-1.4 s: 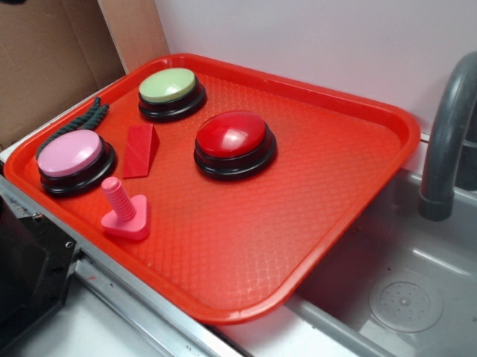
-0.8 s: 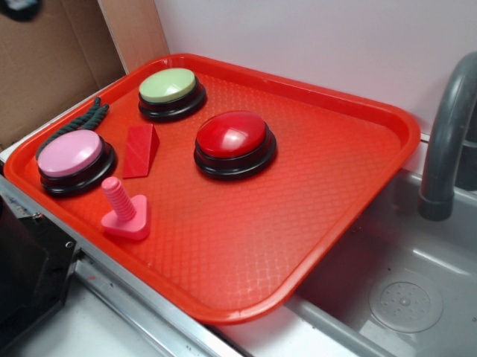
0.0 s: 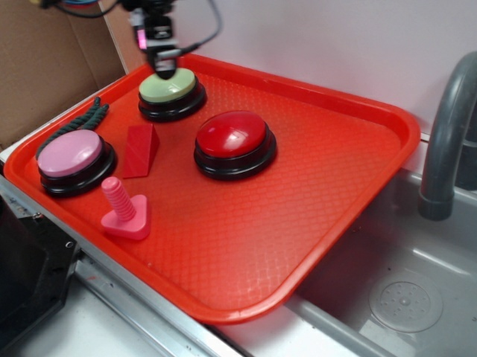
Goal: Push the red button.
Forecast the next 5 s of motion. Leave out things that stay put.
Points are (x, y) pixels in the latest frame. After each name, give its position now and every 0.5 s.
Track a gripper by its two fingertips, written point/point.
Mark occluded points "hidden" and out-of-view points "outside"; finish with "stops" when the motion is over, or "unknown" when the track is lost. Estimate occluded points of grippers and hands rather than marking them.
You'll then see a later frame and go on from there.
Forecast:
robot's right gripper: (158, 59)/(172, 79) (203, 68)/(240, 90) (202, 64)/(252, 83) (193, 84)/(243, 99) (179, 94)/(226, 107) (202, 116)/(243, 132) (211, 112)/(252, 131) (191, 93)/(230, 117) (186, 78)/(226, 102) (193, 69)/(233, 89) (188, 60)/(230, 80)

